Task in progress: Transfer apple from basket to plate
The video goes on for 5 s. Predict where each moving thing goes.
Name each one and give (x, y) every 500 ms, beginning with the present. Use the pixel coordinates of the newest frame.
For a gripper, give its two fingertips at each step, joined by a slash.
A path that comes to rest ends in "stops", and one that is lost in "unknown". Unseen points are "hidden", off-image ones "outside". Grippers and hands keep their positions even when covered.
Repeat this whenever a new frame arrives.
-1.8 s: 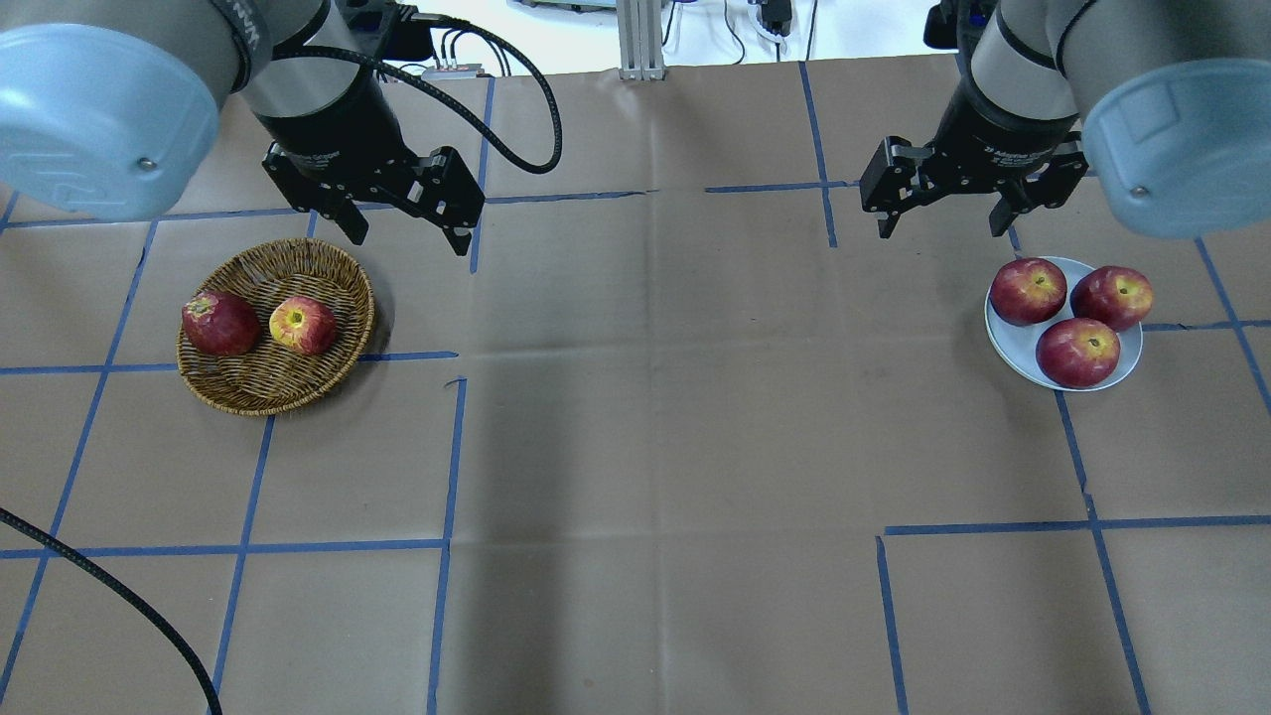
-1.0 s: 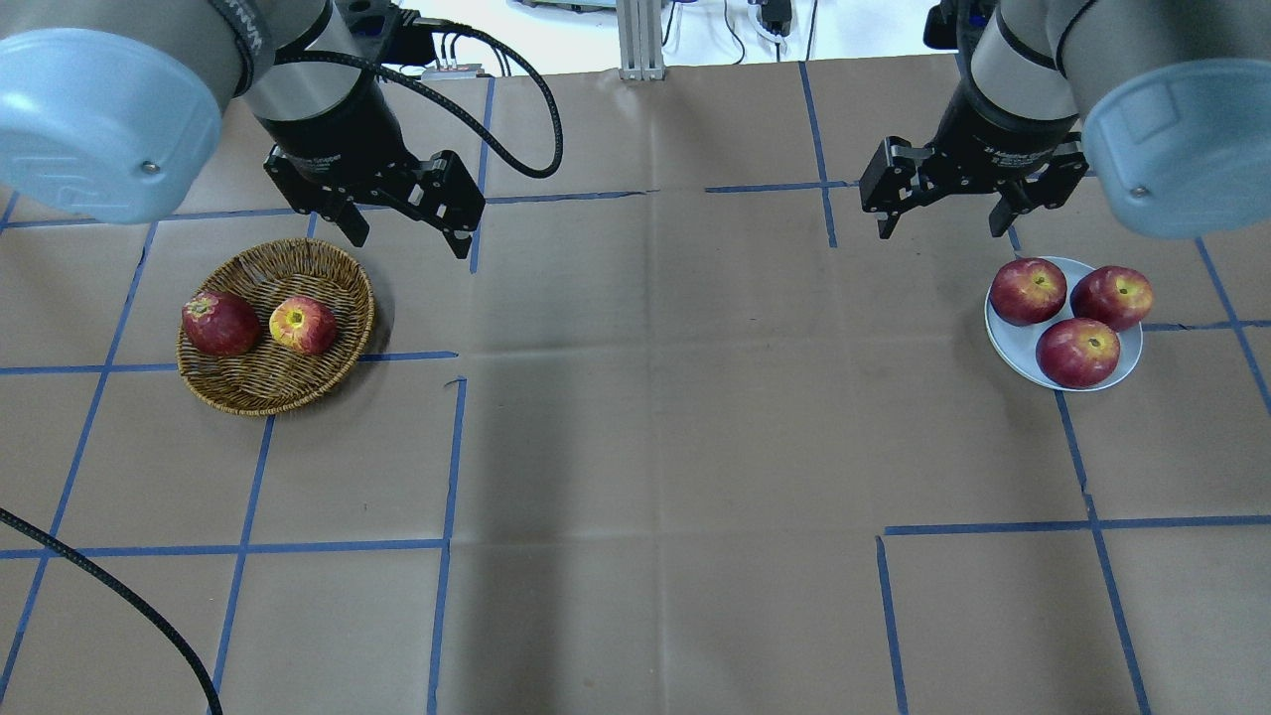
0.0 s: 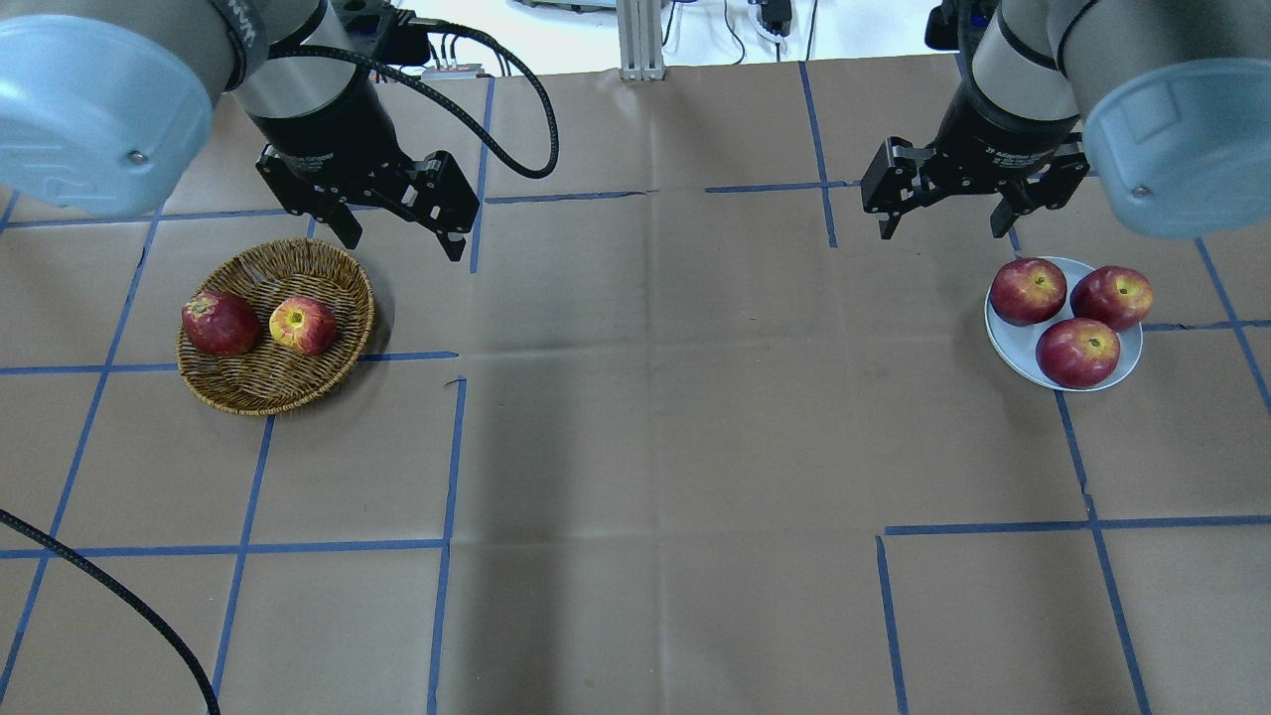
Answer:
yellow-red apple: (302, 326) (302, 326) (302, 326) (302, 326) (302, 326) (302, 326) (301, 326) (298, 322) (301, 303) (396, 280) (519, 297)
robot's left gripper: (362, 240)/(455, 250) (334, 242)/(430, 248) (310, 234)/(400, 235) (279, 245)/(350, 262) (257, 255)/(316, 281) (258, 290)/(314, 319) (276, 310)/(328, 337) (292, 324)/(329, 343) (296, 307)/(327, 320) (382, 280)/(420, 287) (533, 308)/(573, 311)

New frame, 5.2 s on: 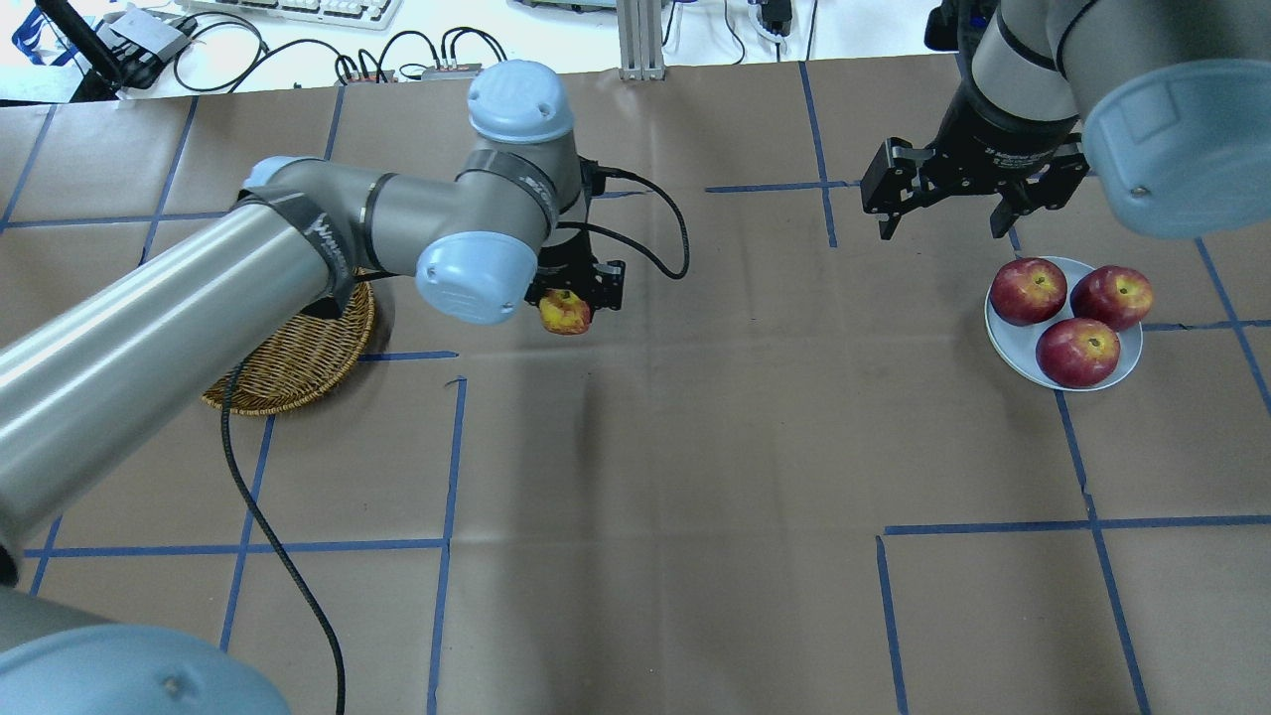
yellow-red apple: (566, 308) (639, 338) (653, 344) stops
robot's left gripper: (576, 321)/(615, 324) (625, 345)/(663, 348) (630, 350)/(668, 353) (615, 339)/(681, 344) (545, 291)/(622, 297) (352, 254)/(444, 265) (275, 286)/(377, 298) (285, 293)/(386, 304) (295, 300)/(393, 311) (309, 306)/(406, 320) (318, 310)/(415, 326)
robot's right gripper: (889, 228)/(991, 228) (889, 228)/(991, 228) (889, 229)/(991, 229) (889, 229)/(991, 228) (890, 229)/(993, 229) (887, 227)/(991, 226) (802, 234)/(901, 236) (673, 268)/(760, 271) (625, 301)/(700, 302) (629, 340)/(698, 340) (637, 343)/(689, 344)

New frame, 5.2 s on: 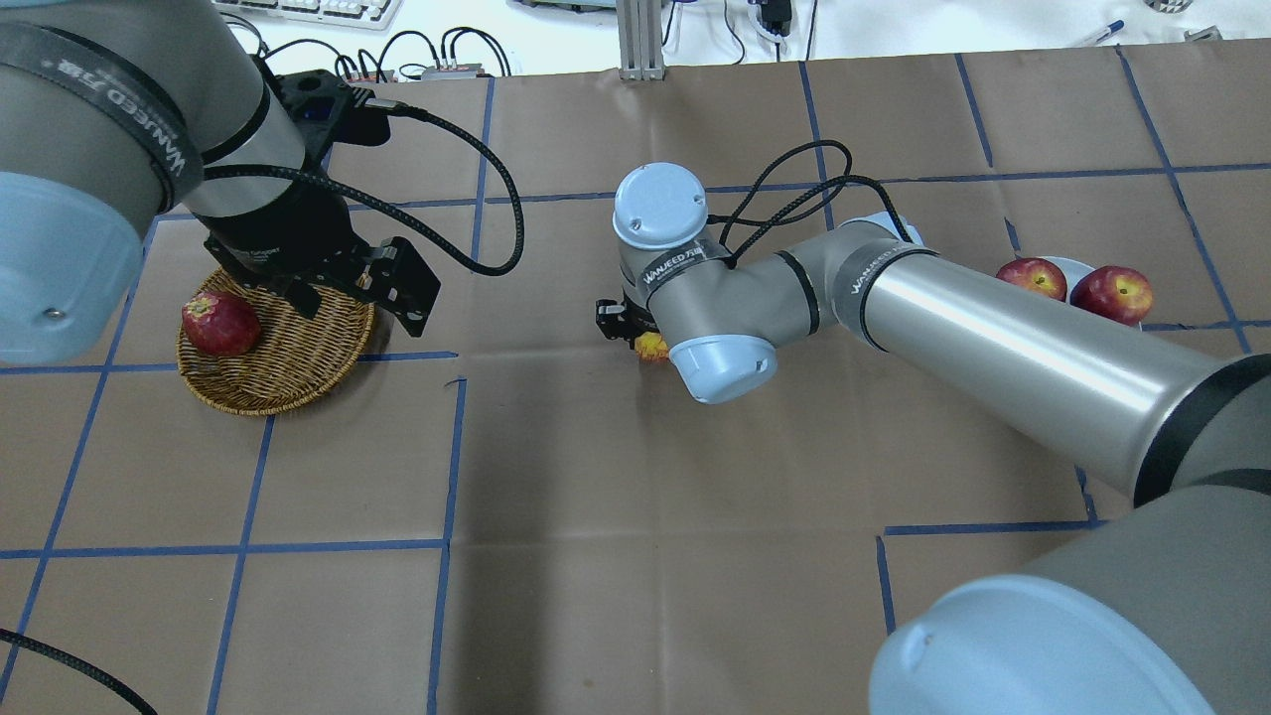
yellow-red apple: (659, 336) (719, 278) (920, 258) (1057, 260) (1104, 277) (1112, 280) (1104, 283) stops
robot's right gripper: (639, 332)/(684, 333) (686, 279)/(733, 280) (883, 259)/(932, 252) (1063, 278)/(1109, 262) (1084, 297)/(1128, 281) (1079, 296)/(1124, 281) (1066, 286)/(1134, 262) (1053, 231)/(1131, 204) (982, 210)/(1075, 195) (897, 238)/(998, 232) (899, 237)/(1001, 230)

